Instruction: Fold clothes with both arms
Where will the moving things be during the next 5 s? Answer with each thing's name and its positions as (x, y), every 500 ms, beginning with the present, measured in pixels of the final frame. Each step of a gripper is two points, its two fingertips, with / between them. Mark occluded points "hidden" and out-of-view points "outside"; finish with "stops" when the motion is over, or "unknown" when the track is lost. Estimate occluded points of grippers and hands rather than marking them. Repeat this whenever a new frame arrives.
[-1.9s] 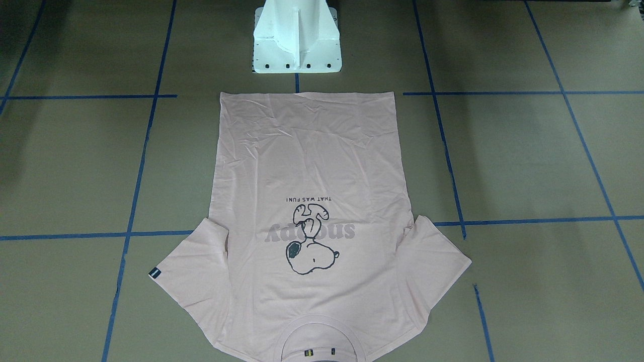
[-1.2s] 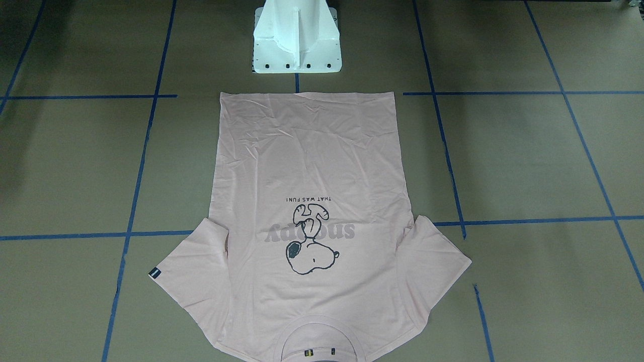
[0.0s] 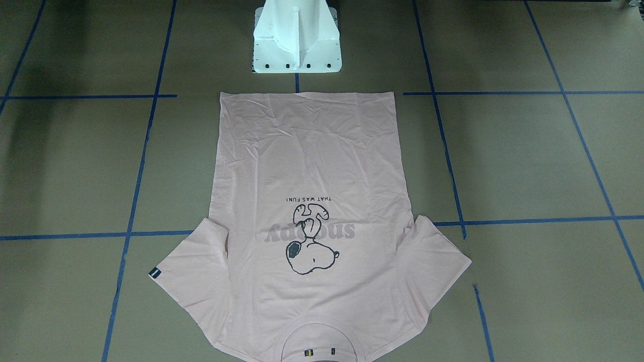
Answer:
robot's right gripper: outside (45, 217)/outside (143, 241)/(100, 250) (155, 269)/(121, 272) (164, 271)/(135, 272) (168, 271)/(141, 272) (169, 274)/(143, 274) (168, 274)/(144, 275) (166, 274)/(144, 275) (163, 276)/(151, 276) (172, 280)/(171, 280)

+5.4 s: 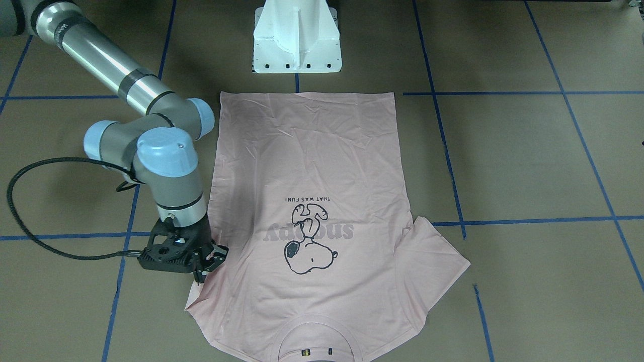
robot's left gripper: outside outside outside/(643, 149) (637, 192)/(593, 172) (553, 233)/(525, 225) (500, 266)/(475, 263) (479, 267)/(457, 265) (474, 266)/(456, 265) (473, 266)/(457, 265) (469, 267)/(458, 266) (453, 264)/(453, 264)
robot's right gripper: (202, 280)/(201, 280) (246, 271)/(245, 271) (264, 269)/(248, 267) (230, 276)/(183, 282) (91, 268)/(38, 287) (58, 251)/(4, 272) stops

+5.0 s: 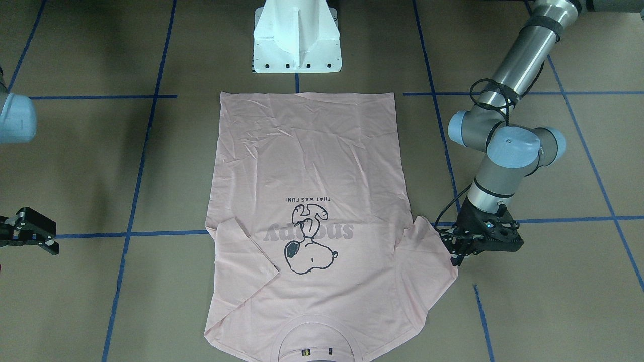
robot's left gripper: (455, 264)/(455, 264) (422, 260)/(422, 260) (369, 253)/(368, 253) (376, 245)/(350, 243) (389, 209)/(350, 202) (376, 142)/(342, 132) (377, 104)/(352, 99) (392, 96)/(374, 95) (397, 100)/(381, 100) (396, 100)/(381, 100) (391, 99)/(384, 98)
robot's right gripper: (55, 251)/(1, 271) (55, 251)/(1, 271) (55, 251)/(2, 271) (66, 248)/(13, 266) (147, 204)/(101, 215) (210, 127)/(173, 131) (240, 95)/(211, 97) (243, 90)/(215, 91) stops

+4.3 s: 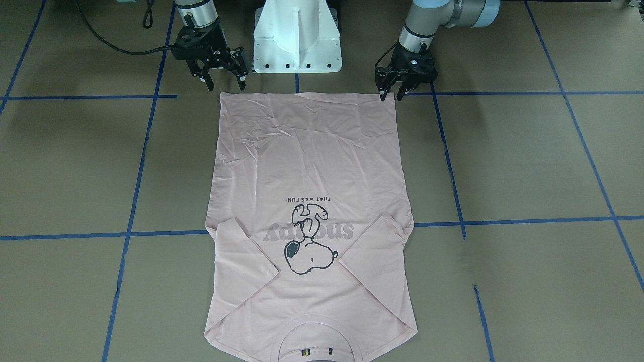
pink Snoopy T-shirt: (310, 232) (310, 232) (310, 232) (310, 232) (310, 232) (310, 232) (310, 232) (310, 230) (310, 169) (312, 143) (316, 166)
robot's left gripper: (397, 100)/(382, 100) (394, 99)/(381, 99) (387, 98)/(387, 98) (386, 98)/(385, 98) (384, 97)/(384, 97) (384, 97)/(384, 97) (384, 97)/(383, 97) (383, 91)/(383, 91) (388, 21)/(388, 20) (394, 10)/(393, 10) (411, 92)/(411, 92)
robot's right gripper: (243, 90)/(214, 91) (242, 90)/(213, 91) (242, 90)/(213, 91) (243, 90)/(219, 89) (235, 94)/(219, 90) (232, 99)/(216, 95) (230, 99)/(223, 98) (225, 96)/(225, 96) (206, 38)/(205, 38) (200, 23)/(199, 23) (211, 107)/(211, 107)

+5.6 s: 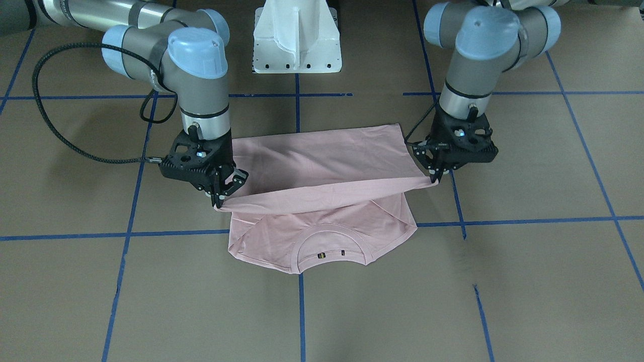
pink Snoopy T-shirt: (322, 196) (322, 197) (322, 199) (322, 199) (322, 199) (322, 199) (322, 199) (331, 204) (340, 208) (352, 216) (374, 236)
robot's left gripper: (434, 179)/(433, 179) (437, 216)/(436, 216) (433, 219)/(428, 218) (448, 199)/(414, 194) (445, 159)/(413, 156) (414, 144)/(396, 144) (405, 137)/(390, 137) (396, 136)/(395, 136) (411, 146)/(411, 146) (463, 205)/(463, 205) (497, 292)/(497, 292)
robot's right gripper: (218, 204)/(218, 204) (226, 238)/(225, 238) (223, 243)/(220, 242) (229, 239)/(199, 239) (214, 222)/(171, 225) (211, 221)/(168, 225) stops

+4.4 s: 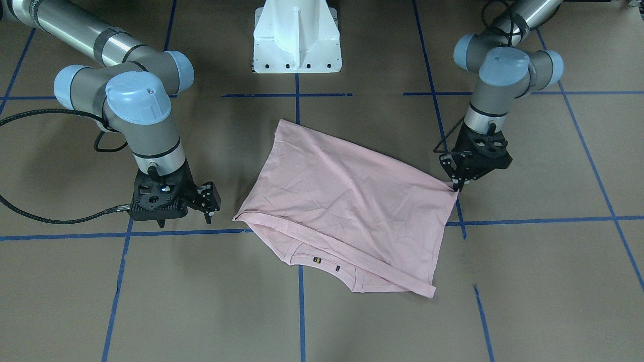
pink Snoopy T-shirt: (347, 212) (370, 232) (392, 252) (396, 256) (396, 256) (396, 256) (396, 256) (395, 256) (377, 251) (348, 242) (330, 232)
robot's left gripper: (455, 189)/(454, 189) (490, 279)/(489, 279) (523, 308)/(507, 307) (535, 302)/(491, 296) (535, 300)/(490, 295) (534, 300)/(490, 294) (535, 300)/(490, 294) stops
robot's right gripper: (208, 222)/(165, 225) (207, 223)/(165, 226) (208, 225)/(165, 227) (265, 242)/(227, 240) (321, 246)/(294, 242) (320, 240)/(294, 237) (318, 234)/(296, 232) (311, 234)/(303, 233) (305, 230)/(304, 230) (265, 205)/(265, 205) (251, 171)/(250, 171)

